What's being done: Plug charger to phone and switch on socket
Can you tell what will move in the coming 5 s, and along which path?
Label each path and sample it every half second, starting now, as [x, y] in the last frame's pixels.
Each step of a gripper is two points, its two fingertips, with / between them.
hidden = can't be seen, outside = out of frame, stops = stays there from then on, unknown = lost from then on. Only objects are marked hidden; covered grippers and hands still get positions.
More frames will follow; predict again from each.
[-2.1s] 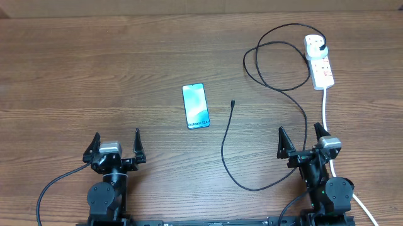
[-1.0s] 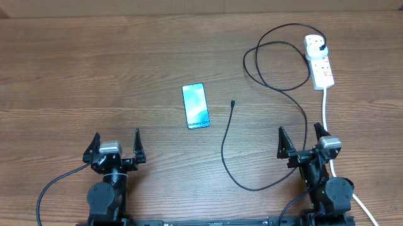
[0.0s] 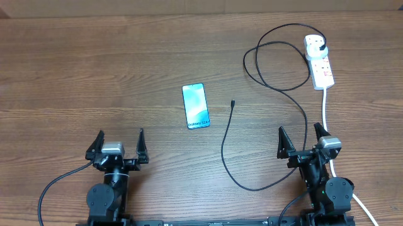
robot's left gripper: [105, 131]/[140, 131] [112, 131]/[146, 133] [121, 105]/[158, 122] [131, 95]/[165, 109] [143, 98]/[172, 109] [145, 105]/[176, 113] [147, 108]/[177, 112] [147, 110]/[177, 114] [147, 110]/[177, 114] [145, 103]/[176, 107] [157, 97]/[193, 102]

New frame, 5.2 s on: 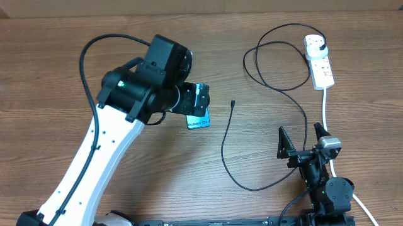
robot's left gripper: [169, 97]/[205, 101] [178, 100]/[213, 100] [180, 105]/[212, 102] [171, 104]/[201, 95] [173, 104]/[203, 94] [174, 102]/[204, 93] [177, 97]/[207, 88] [177, 96]/[207, 89] [178, 104]/[207, 97] [182, 105]/[210, 99] [179, 106]/[208, 100]

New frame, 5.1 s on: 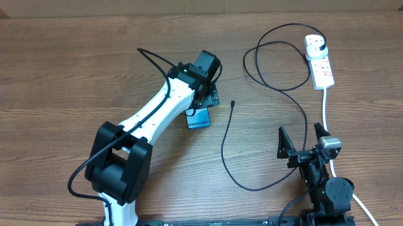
robot's left gripper: [179, 105]/[208, 99] [179, 113]/[207, 108] [180, 115]/[207, 110] [181, 113]/[208, 108] stops

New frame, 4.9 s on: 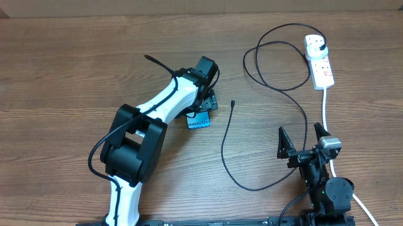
blue-screen smartphone: [196, 106] [196, 106] [195, 106] [195, 106] [197, 106] [204, 105] [212, 94] [214, 89] stops
robot's left gripper: [180, 112]/[207, 106] [181, 112]/[206, 106] [183, 111]/[204, 106] [184, 111]/[204, 106] [185, 114]/[204, 110] [197, 114]/[216, 108] [205, 103]/[218, 87] [210, 97]/[219, 78] stops
robot's right gripper: [283, 128]/[315, 124] [283, 128]/[315, 124] [283, 128]/[315, 124] [283, 128]/[315, 124] [283, 128]/[315, 124] [283, 128]/[315, 124] [283, 128]/[315, 124] [283, 128]/[315, 124] [283, 128]/[315, 124] [268, 137]/[294, 124] [272, 146]/[290, 129]

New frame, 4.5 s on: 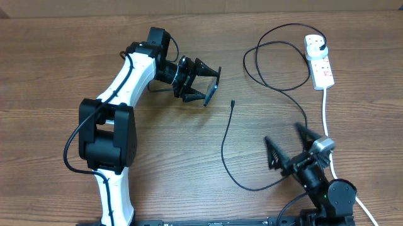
blue-screen smartphone: [213, 87] [213, 86] [213, 86] [211, 87] [213, 91] [214, 94] [216, 97] stops
robot's left gripper: [208, 95]/[217, 77] [208, 95]/[217, 77] [208, 95]/[217, 76] [206, 96]/[215, 78] [209, 100]/[220, 83] [209, 102]/[221, 85] [213, 106]/[226, 90] stops
robot's right gripper: [268, 137]/[294, 124] [272, 146]/[290, 129] [259, 117]/[275, 112] [220, 107]/[246, 114] [214, 97]/[236, 107] [215, 99]/[234, 107] [218, 100]/[233, 107] [220, 101]/[233, 108] [221, 103]/[232, 109] [218, 102]/[227, 107] [219, 103]/[225, 106]

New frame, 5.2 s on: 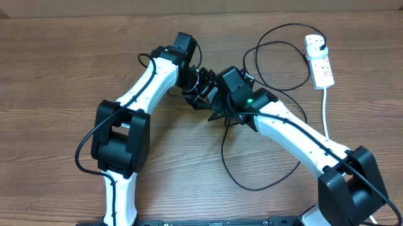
blue-screen smartphone: [217, 97] [218, 96] [222, 94] [233, 85] [227, 78] [230, 75] [233, 73] [236, 72] [229, 70] [207, 66] [197, 66]
robot's left gripper: [212, 106]/[225, 91] [213, 106]/[226, 90] [209, 104]/[224, 87] [167, 77]/[183, 57] [154, 86]/[176, 66] [170, 75]/[188, 62] [161, 76]/[183, 64] [163, 76]/[184, 62] [183, 81]/[193, 59] [189, 80]/[196, 53] [192, 76]/[196, 56]
robot's right gripper: [220, 103]/[224, 105] [221, 104]/[222, 104] [224, 103]/[224, 103] [235, 92]/[235, 92] [230, 86]/[230, 86] [231, 83]/[231, 83] [240, 80]/[240, 80] [242, 79]/[242, 79] [233, 71]/[233, 71] [210, 71]/[210, 71] [204, 74]/[205, 74]

